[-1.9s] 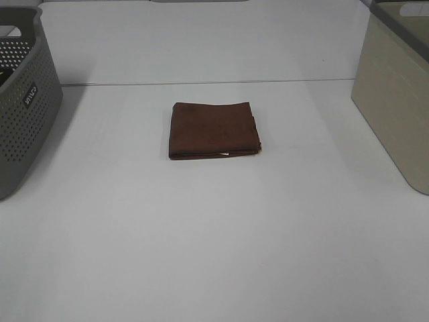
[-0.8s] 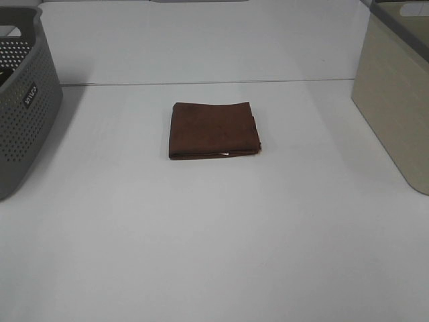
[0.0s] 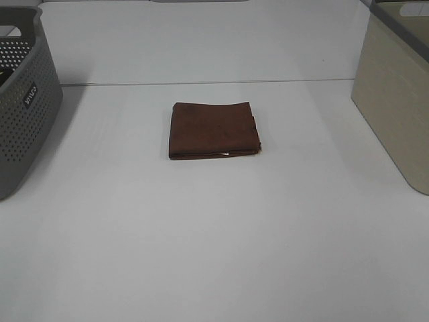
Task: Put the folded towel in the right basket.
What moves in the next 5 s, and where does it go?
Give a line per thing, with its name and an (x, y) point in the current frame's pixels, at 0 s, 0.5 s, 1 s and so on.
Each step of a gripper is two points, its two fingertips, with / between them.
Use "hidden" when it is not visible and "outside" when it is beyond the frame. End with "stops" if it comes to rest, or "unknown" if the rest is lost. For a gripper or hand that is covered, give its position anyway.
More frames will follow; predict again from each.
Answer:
folded brown towel: (214, 131) (214, 131) (214, 131) (214, 131) (214, 131) (214, 131) (214, 131) (214, 131) (214, 131) (217, 124) (228, 103)
black robot gripper: outside outside outside outside outside outside outside (254, 80)/(291, 84) (241, 111)/(272, 121) (240, 115)/(265, 125) (239, 88)/(253, 91)

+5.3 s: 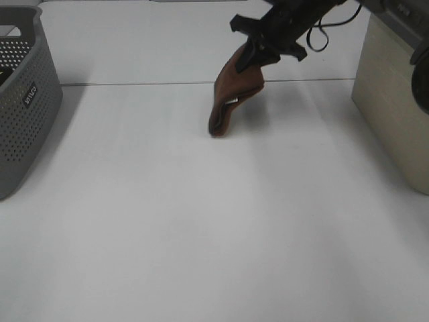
folded brown towel: (235, 89) (281, 19) (358, 14) (416, 27) hidden hidden hidden hidden hidden hidden hidden

